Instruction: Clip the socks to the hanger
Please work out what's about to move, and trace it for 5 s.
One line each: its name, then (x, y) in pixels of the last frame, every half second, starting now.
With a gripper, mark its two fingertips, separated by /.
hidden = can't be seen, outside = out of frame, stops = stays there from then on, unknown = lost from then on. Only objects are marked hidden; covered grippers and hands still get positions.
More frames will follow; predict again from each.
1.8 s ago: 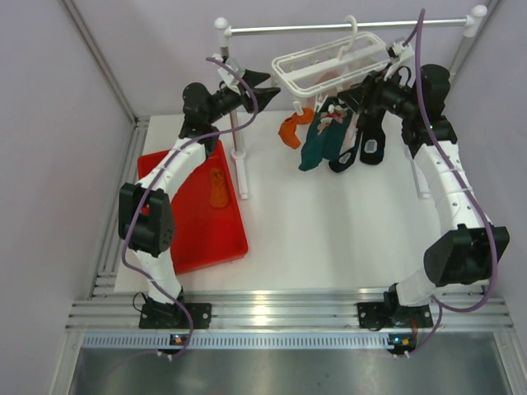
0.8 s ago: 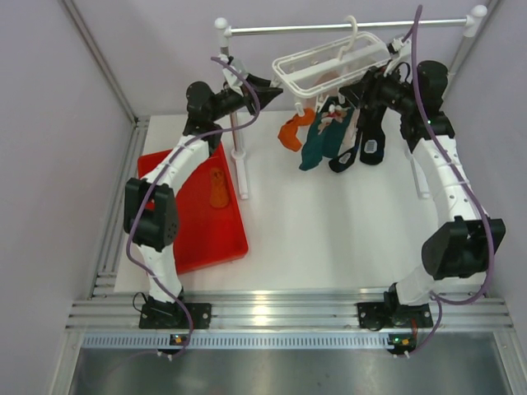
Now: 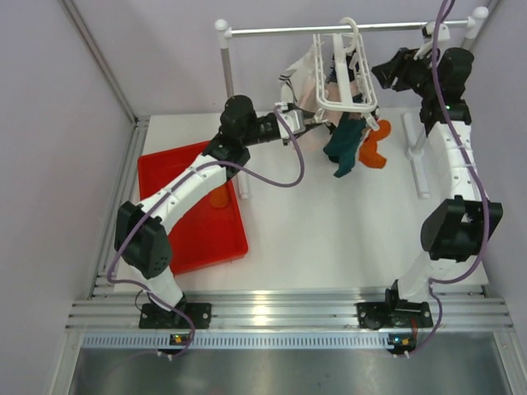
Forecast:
robot's left gripper: (320, 116)/(321, 122) (328, 112)/(330, 117) (323, 110)/(326, 114) (326, 107)/(329, 110) (325, 105)/(327, 108) (328, 107)/(330, 109) (330, 107)/(332, 109) (331, 107)/(333, 110) (328, 104)/(337, 117) (302, 106)/(316, 129) (226, 118)/(252, 133)
robot's right gripper: (374, 68)/(388, 66) (398, 62)/(413, 57) (372, 102)/(379, 103) (370, 98)/(380, 100) (372, 106)/(382, 108) (347, 118)/(356, 121) (334, 119)/(345, 122) (336, 116)/(341, 118) (337, 114)/(340, 116) (339, 110)/(342, 111) (341, 107)/(343, 108)

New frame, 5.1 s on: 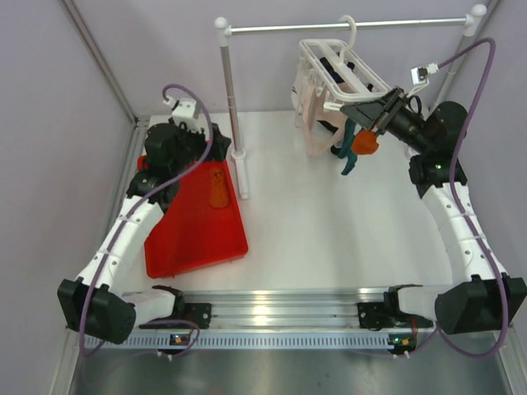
orange sock: (219, 188) (219, 188) (219, 188) (219, 188) (210, 162) (242, 135) (284, 118) (298, 116) (306, 115) (307, 113) (312, 121)
robot's left gripper: (206, 135)/(230, 139) (192, 174)/(209, 167) (200, 186)/(213, 181) (211, 178)/(216, 176) (208, 162)/(208, 162) (226, 121)/(226, 121) (281, 105)/(281, 105) (299, 103)/(299, 103) (303, 104)/(303, 104) (306, 101)/(306, 101) (313, 109)/(313, 109)

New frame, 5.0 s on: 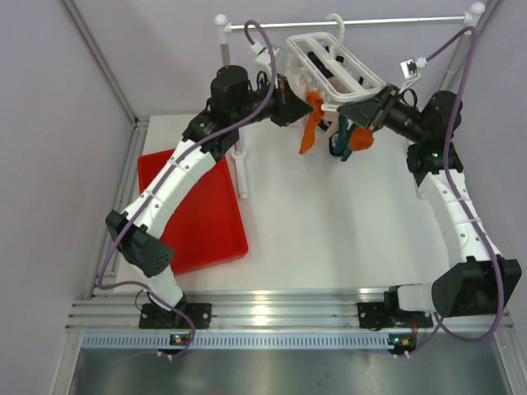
orange sock: (312, 120) (313, 126) (311, 123) (311, 122) (314, 125) (312, 123) (312, 124) (314, 127) (338, 138) (354, 131) (355, 131)
robot's left gripper: (312, 108)/(312, 108) (313, 112)/(313, 112) (311, 109)/(311, 109) (312, 109)/(312, 109) (317, 109)/(317, 109) (315, 109)/(315, 109) (316, 111)/(316, 111) (317, 111)/(317, 111) (308, 116)/(317, 132) (250, 128)/(270, 136) (204, 154)/(230, 161)
robot's right gripper: (339, 107)/(341, 107) (339, 108)/(341, 108) (339, 108)/(341, 108) (339, 108)/(340, 108) (338, 109)/(339, 109) (339, 107)/(340, 106) (337, 108)/(338, 108) (335, 110)/(339, 109) (346, 105)/(352, 105) (368, 100)/(380, 100) (384, 121)/(407, 117)

